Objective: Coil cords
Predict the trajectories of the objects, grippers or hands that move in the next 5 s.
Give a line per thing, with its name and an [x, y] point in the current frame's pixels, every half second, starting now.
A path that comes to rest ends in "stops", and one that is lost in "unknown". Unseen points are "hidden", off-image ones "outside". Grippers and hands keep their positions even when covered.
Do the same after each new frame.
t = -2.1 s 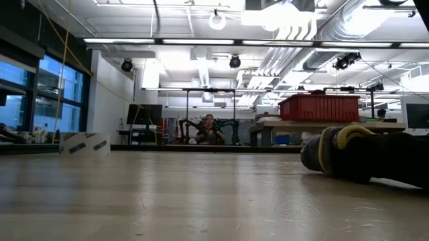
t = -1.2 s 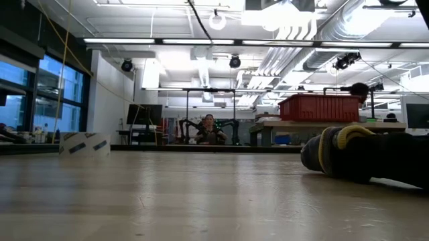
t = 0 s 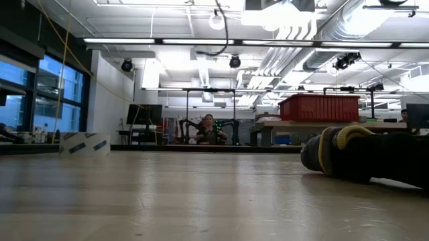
black cord: [224, 33] hidden [192, 54] [199, 55] [192, 51] [182, 46] [172, 42] [168, 55] [168, 61] [174, 53] [184, 45]

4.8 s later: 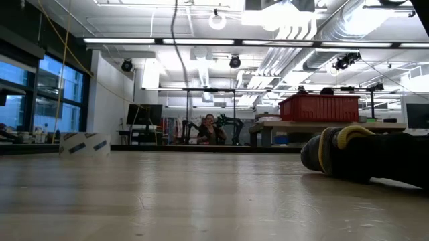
black cord: [177, 48] [195, 40] [151, 48] [174, 32] [151, 24] [117, 19] [134, 30] [164, 45] [185, 51] [198, 51] [200, 46]

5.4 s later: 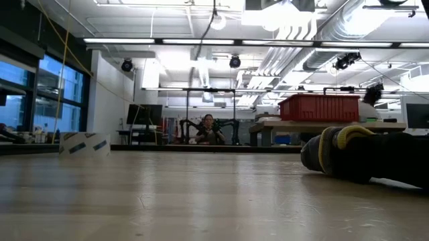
black cord: [201, 42] [199, 47] [196, 52] [169, 24] [137, 16] hidden [143, 28] [167, 31] [185, 33] [200, 35] [193, 35]

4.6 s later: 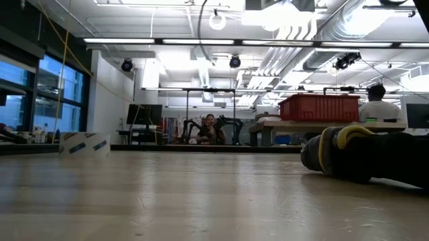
black cord: [200, 35] [192, 35] [192, 36] [180, 35] [137, 15] [134, 9] [147, 12] [184, 17] hidden hidden [219, 15]

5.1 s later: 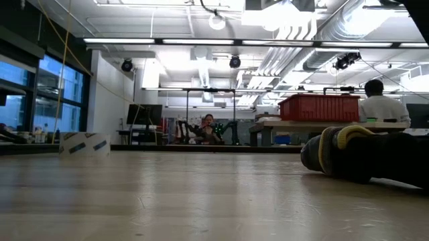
black cord: [219, 15] [201, 24] [183, 33] [175, 39] [180, 39] [186, 39] hidden [133, 5] hidden [168, 21] [175, 28]

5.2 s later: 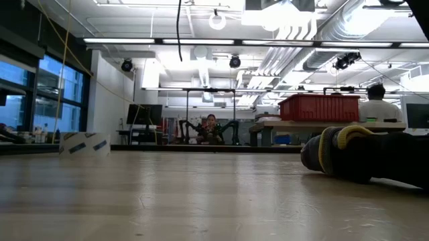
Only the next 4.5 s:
black cord: [178, 31] [167, 17] [215, 12] [214, 13] hidden hidden hidden hidden hidden hidden

